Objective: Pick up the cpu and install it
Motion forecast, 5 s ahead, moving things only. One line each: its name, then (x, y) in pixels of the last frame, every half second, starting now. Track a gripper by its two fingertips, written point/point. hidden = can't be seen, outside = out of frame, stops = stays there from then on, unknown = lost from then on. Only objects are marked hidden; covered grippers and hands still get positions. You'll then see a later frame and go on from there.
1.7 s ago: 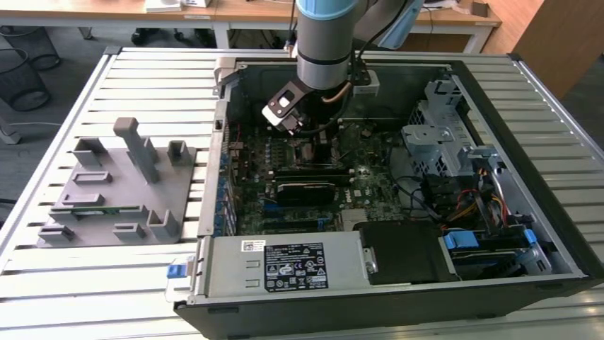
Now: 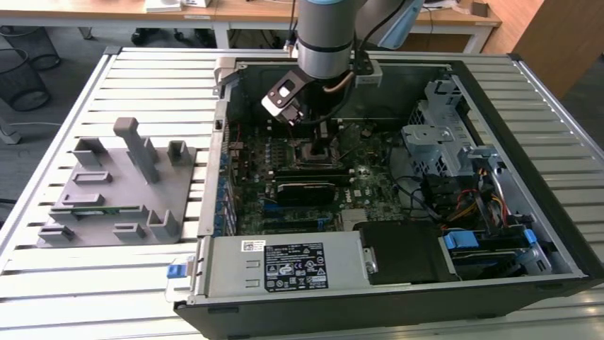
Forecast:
gripper: (318, 162)/(316, 151) (317, 158)/(317, 154) (317, 155)/(317, 155) (317, 155)/(317, 155) (317, 154)/(317, 154) (317, 154)/(317, 154) (317, 153)/(317, 153) (317, 153)/(317, 153) (317, 153)/(317, 153) (317, 151)/(317, 151) (318, 148)/(317, 148)

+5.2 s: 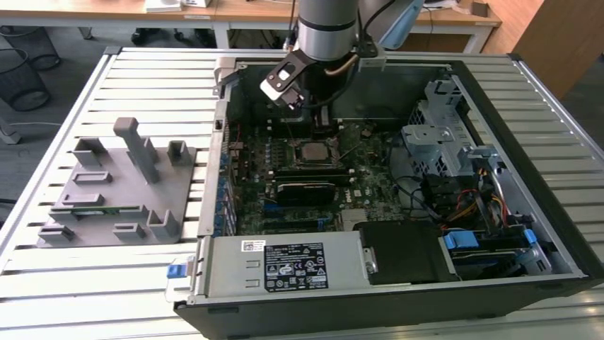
gripper: (318, 147)/(318, 147) (318, 144)/(318, 144) (318, 141)/(318, 141) (318, 140)/(318, 139) (321, 139)/(321, 139) (325, 139)/(325, 139) (325, 137)/(325, 136) stops

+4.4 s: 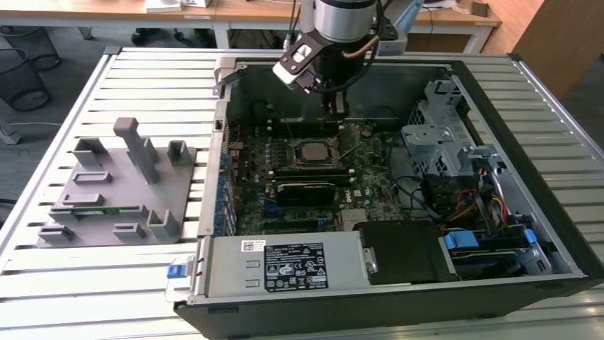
gripper: (328, 138)/(328, 137) (330, 138)/(330, 138) (330, 140)/(330, 140) (333, 140)/(333, 140) (337, 140)/(337, 139) (340, 139)/(340, 139) (343, 139)/(343, 139) (346, 139)/(345, 139) (347, 139)/(347, 139) stops

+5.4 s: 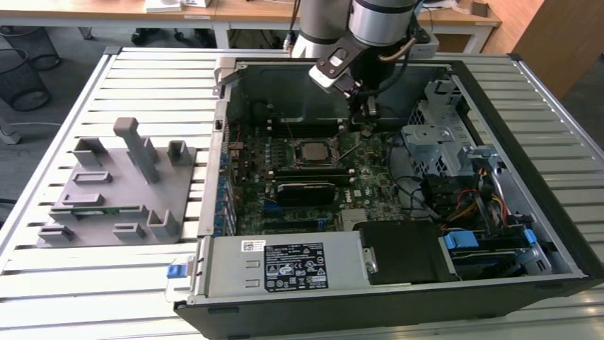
gripper: (353, 138)/(353, 138) (356, 137)/(356, 137) (358, 135)/(358, 135) (361, 135)/(361, 135) (365, 135)/(365, 135) (367, 136)/(367, 136) (368, 137)/(368, 137) (367, 139)/(367, 139) stops

